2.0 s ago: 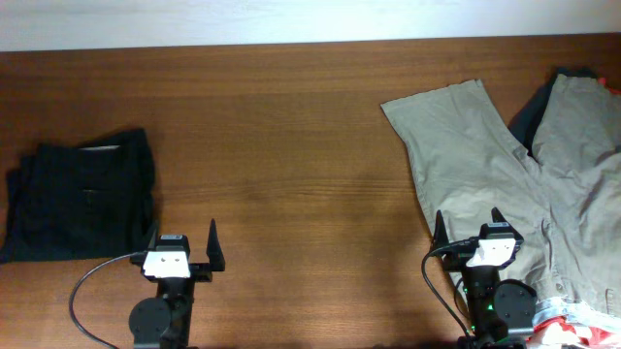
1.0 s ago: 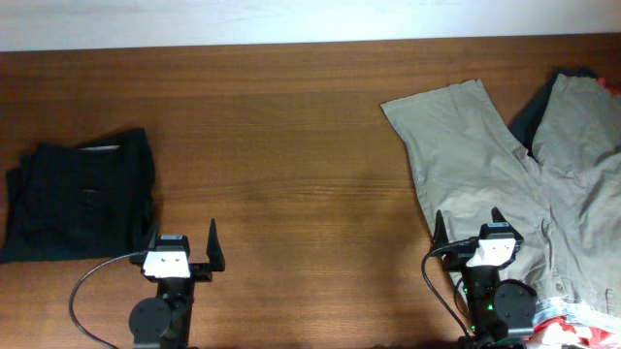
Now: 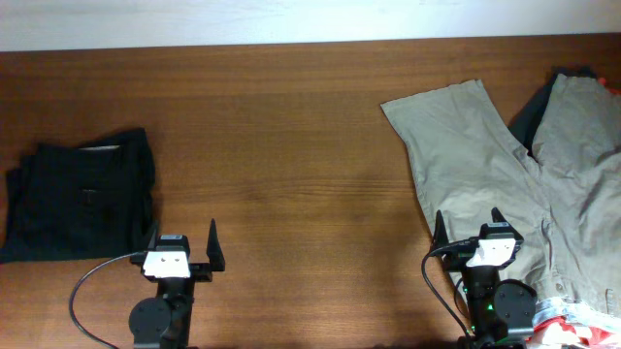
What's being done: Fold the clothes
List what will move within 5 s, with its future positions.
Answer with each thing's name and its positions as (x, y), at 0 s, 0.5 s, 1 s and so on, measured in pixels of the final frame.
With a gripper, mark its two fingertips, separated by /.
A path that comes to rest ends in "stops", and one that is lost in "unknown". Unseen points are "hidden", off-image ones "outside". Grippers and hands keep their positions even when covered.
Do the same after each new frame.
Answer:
khaki shorts: (537, 199) (537, 199) (537, 199) (537, 199) (436, 159) (393, 147) (365, 153) (251, 176) (237, 185) (233, 190) (240, 205)
robot's left gripper: (156, 223)/(210, 223) (153, 200)/(208, 200) (161, 180)/(212, 181) (169, 177)/(219, 179) (167, 158)/(218, 161) (258, 191)/(296, 196) (306, 205)/(306, 205) (101, 145)/(145, 119) (192, 186)/(231, 173) (258, 145)/(286, 144) (304, 270)/(326, 264)
robot's right gripper: (440, 211)/(492, 209) (446, 191)/(499, 190) (409, 148)/(447, 142) (421, 148)/(421, 148) (338, 16)/(344, 14) (426, 111)/(475, 111) (425, 119)/(474, 119) (434, 123)/(483, 126) (349, 154)/(383, 147) (372, 154)/(413, 149) (416, 155)/(459, 159)

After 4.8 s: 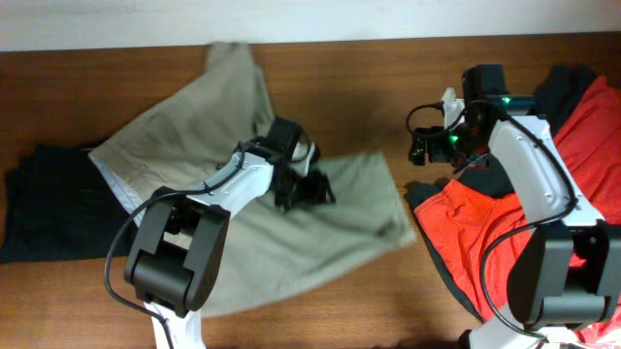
khaki shorts: (238, 192) (244, 225) (266, 211) (287, 198) (309, 184) (324, 170) (322, 164) (309, 163) (294, 168) (286, 170) (286, 168)
robot's left gripper: (313, 201)/(333, 198) (266, 170)/(297, 174) (179, 153)/(214, 143) (179, 143)/(214, 133) (179, 137)/(215, 127) (184, 131)/(223, 125) (251, 169)/(267, 169) (266, 167)/(266, 167) (196, 165)/(196, 165) (177, 175)/(177, 175) (145, 153)/(191, 136)
robot's right gripper: (411, 157)/(454, 160) (380, 152)/(417, 150) (286, 150)/(301, 150) (366, 136)/(400, 145) (391, 118)/(392, 118) (464, 128)/(494, 142) (447, 138)/(482, 149) (447, 136)/(482, 147) (434, 163)/(469, 171) (403, 198)/(403, 198) (426, 144)/(461, 157)

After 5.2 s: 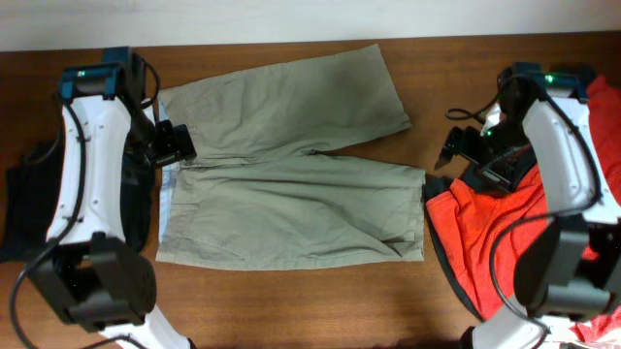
khaki shorts: (286, 168) (286, 168) (285, 168) (283, 161) (280, 147) (277, 144) (277, 146) (297, 156) (303, 159) stops
robot's left gripper: (141, 178)/(190, 159) (170, 279)/(205, 246) (180, 264)/(180, 264) (173, 253)/(173, 253) (161, 210)/(161, 210) (159, 127)/(159, 127) (178, 162)/(201, 147) (197, 192)/(222, 183) (199, 191)/(224, 182) (188, 179)/(217, 168) (161, 176)/(204, 164)
robot's right gripper: (436, 166)/(473, 189) (404, 231)/(437, 257) (404, 237)/(437, 264) (409, 254)/(409, 254) (473, 133)/(473, 133) (386, 50)/(388, 50) (365, 127)/(387, 125) (388, 144)/(418, 145) (380, 74)/(405, 75) (390, 120)/(401, 121) (421, 74)/(465, 77)

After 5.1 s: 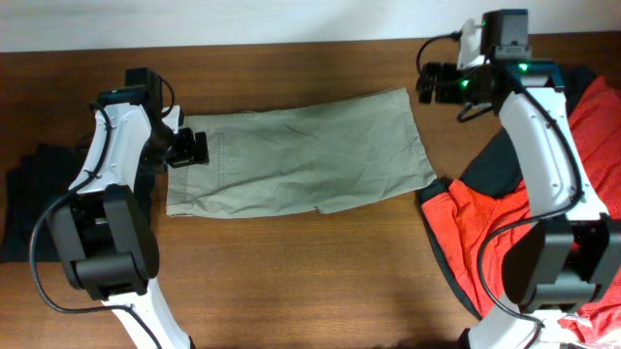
khaki shorts: (303, 159) (301, 159) (297, 159) (291, 155) (335, 146) (344, 148) (347, 145) (376, 142) (268, 139) (90, 162) (93, 208)
folded black garment: (82, 199) (82, 199) (82, 199) (82, 199) (82, 199) (82, 199) (82, 199) (82, 199) (82, 199) (78, 207) (70, 225)
robot's left gripper: (163, 171)/(205, 161) (179, 179)/(201, 174) (182, 148)/(182, 148) (226, 126)/(226, 126) (326, 117)/(326, 117) (365, 119)/(384, 123) (278, 128)/(301, 126) (310, 106)/(340, 107) (170, 64)/(170, 64) (29, 141)/(29, 141) outside/(13, 238)
robot's right gripper: (418, 87)/(462, 91) (413, 125)/(452, 130) (324, 163)/(345, 159) (266, 198)/(288, 188) (383, 183)/(407, 181) (396, 183)/(421, 181) (361, 194)/(386, 192) (399, 179)/(435, 178) (433, 155)/(473, 157) stops

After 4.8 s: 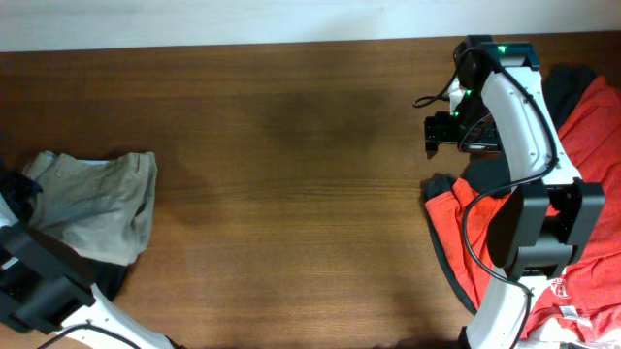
khaki shorts: (91, 205) (97, 215) (92, 215) (82, 215) (55, 206) (28, 197) (17, 150) (60, 178) (80, 189) stops
folded black garment: (70, 225) (70, 225) (70, 229) (70, 237) (79, 225) (88, 214) (91, 209) stops
robot's left gripper: (22, 231)/(23, 231) (29, 213)/(71, 186) (141, 198)/(187, 196) (124, 196)/(163, 191) (89, 173)/(92, 173) (26, 151)/(29, 151) outside (56, 151)/(98, 158) (111, 134)/(111, 134) (151, 171)/(151, 171) (123, 201)/(125, 201)

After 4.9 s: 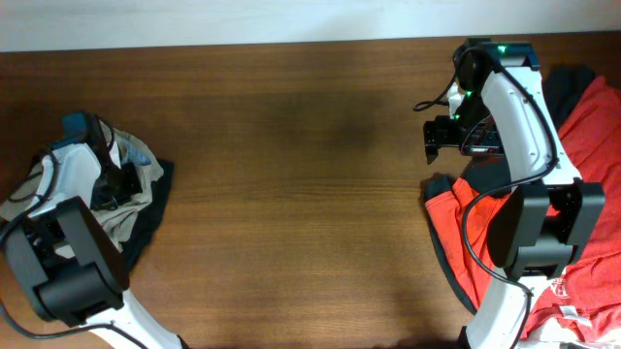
khaki shorts: (83, 188) (75, 184) (70, 181) stops
folded black garment: (91, 209) (83, 205) (78, 203) stops
robot's left gripper: (123, 200)/(123, 200) (86, 178)/(97, 169) (155, 175)/(202, 172) (124, 229)/(184, 222) (124, 239)/(185, 231) (125, 239)/(185, 231) (125, 239)/(185, 231) (125, 239)/(185, 231) (137, 232)/(195, 228) (157, 223)/(210, 223) (157, 223)/(210, 223)
robot's right gripper: (430, 162)/(471, 164) (430, 162)/(472, 164) (469, 165)/(513, 181) (453, 195)/(506, 195) (425, 203)/(475, 195) (448, 206)/(508, 198) (439, 211)/(491, 209) stops

